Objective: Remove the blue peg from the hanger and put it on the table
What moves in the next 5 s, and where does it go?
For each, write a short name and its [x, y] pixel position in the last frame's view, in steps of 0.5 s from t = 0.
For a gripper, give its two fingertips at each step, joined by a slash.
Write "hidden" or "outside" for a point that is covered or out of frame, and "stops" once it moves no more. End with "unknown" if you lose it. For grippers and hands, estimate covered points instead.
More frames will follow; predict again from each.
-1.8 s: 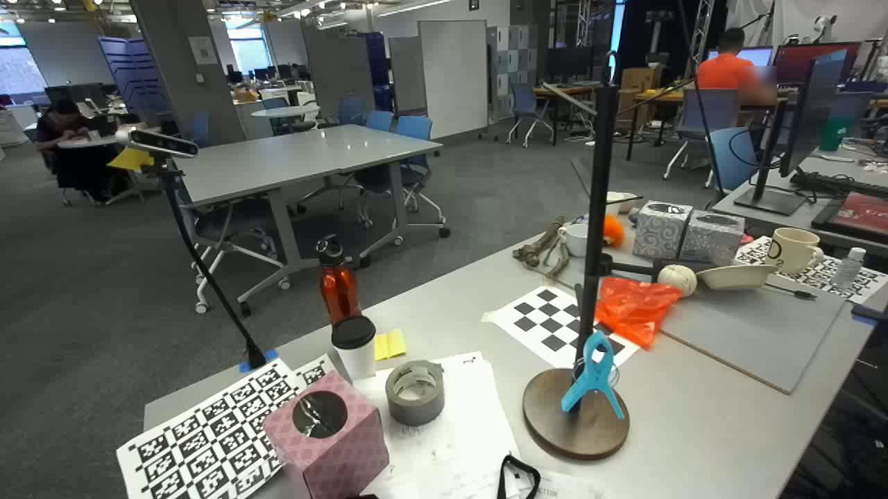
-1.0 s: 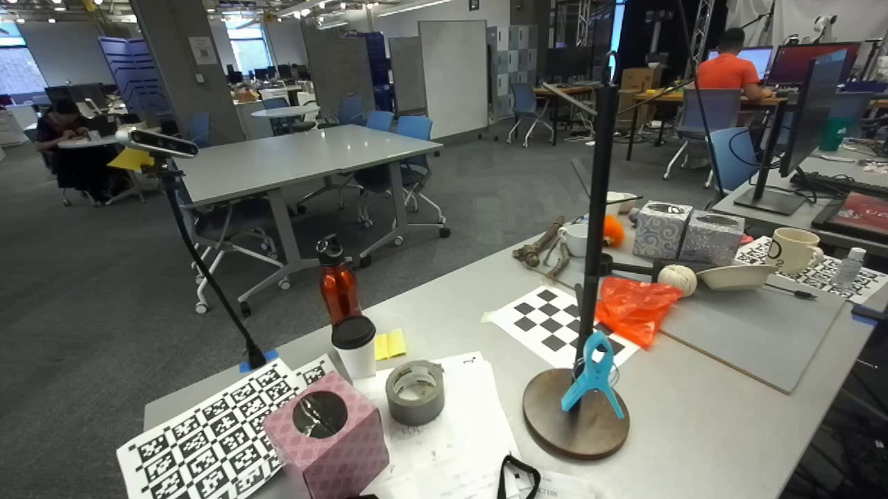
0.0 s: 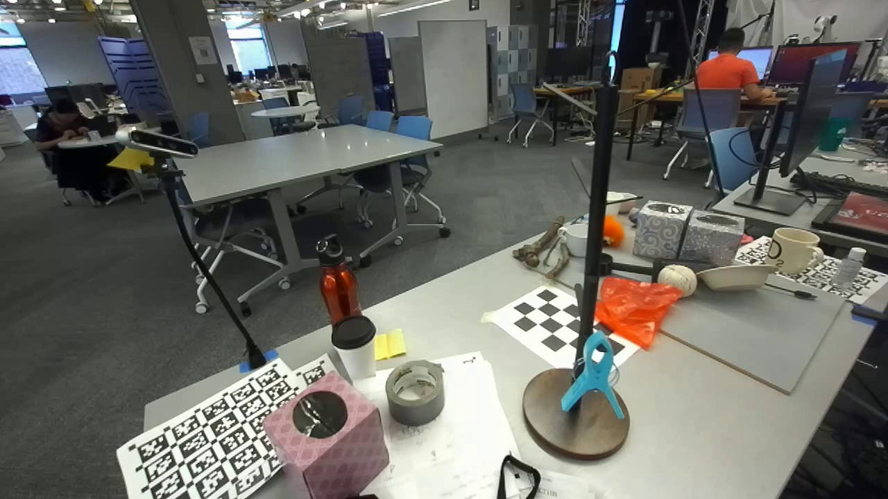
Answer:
gripper: outside outside outside outside outside outside outside outside [886, 298]/outside [826, 325]/[823, 363] [754, 333]/[745, 371]

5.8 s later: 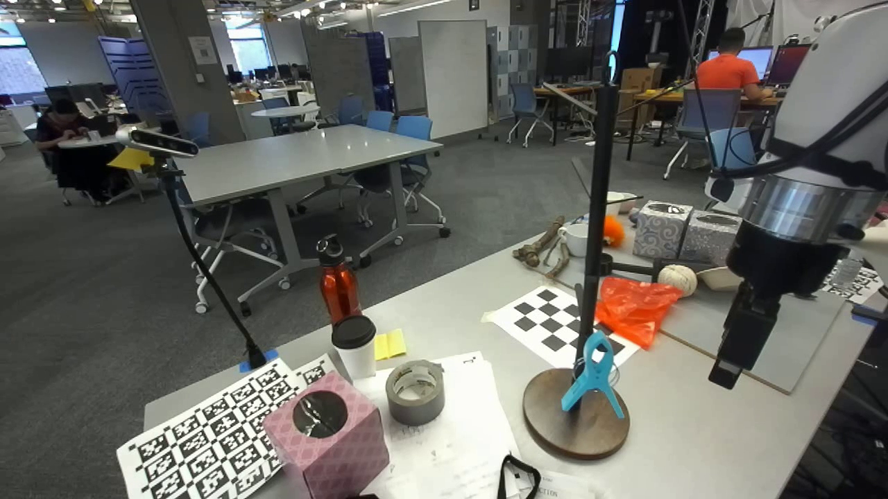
gripper: [731, 341]/[721, 380] [726, 350]/[723, 391] [698, 345]/[699, 379] [682, 343]/[681, 372] [682, 352]/[682, 383] [667, 357]/[665, 391] [641, 355]/[634, 385] [624, 363]/[615, 392] [610, 373]/[601, 401] [599, 384]/[593, 401] [594, 387]/[591, 395]

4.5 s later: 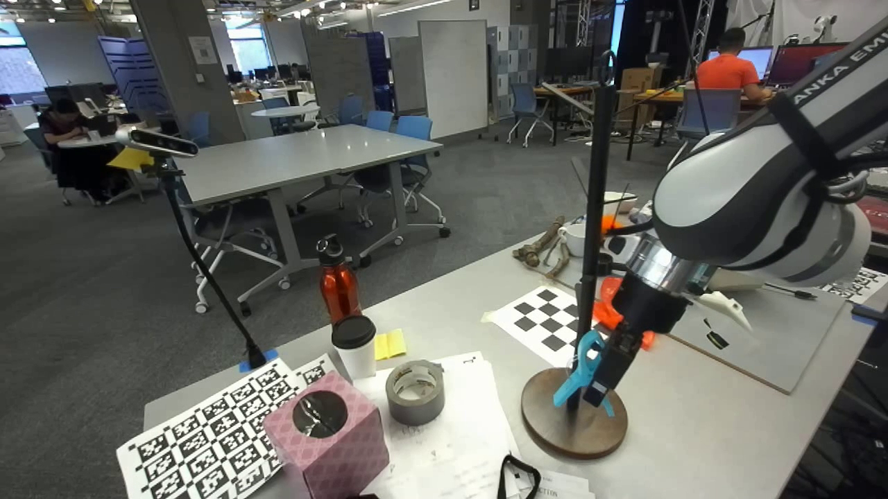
blue plastic peg: [586, 373] [584, 372] [586, 373] [596, 373] [614, 379] [646, 400] [670, 398] [671, 397] [666, 408] [667, 417] [667, 417]
gripper: [600, 384]/[593, 401] [594, 387]/[591, 395] [593, 390]/[589, 398] [604, 388]/[601, 397] [618, 392]/[615, 401] [658, 426]/[658, 438] [675, 409]/[674, 419] [680, 409]/[677, 420] [670, 412]/[666, 423] [675, 395]/[666, 426] [669, 372]/[659, 408]

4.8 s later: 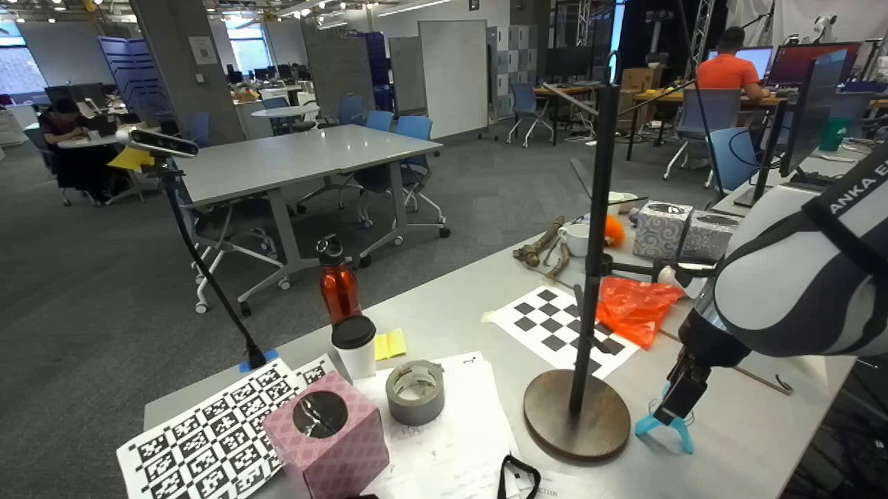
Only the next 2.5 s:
gripper: [674, 383]/[663, 418] [667, 355]/[657, 391] [670, 319]/[663, 356] [672, 281]/[666, 317] [678, 272]/[672, 308] [678, 273]/[672, 309]

